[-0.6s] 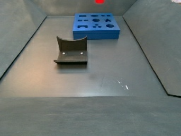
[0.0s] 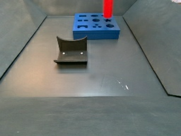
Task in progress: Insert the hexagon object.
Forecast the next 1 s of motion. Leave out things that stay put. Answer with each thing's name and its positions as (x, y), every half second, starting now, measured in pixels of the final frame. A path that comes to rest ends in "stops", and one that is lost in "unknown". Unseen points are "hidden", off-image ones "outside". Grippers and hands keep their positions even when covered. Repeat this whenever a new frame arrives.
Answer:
red hexagon peg: (108, 9) (114, 11) (114, 12)

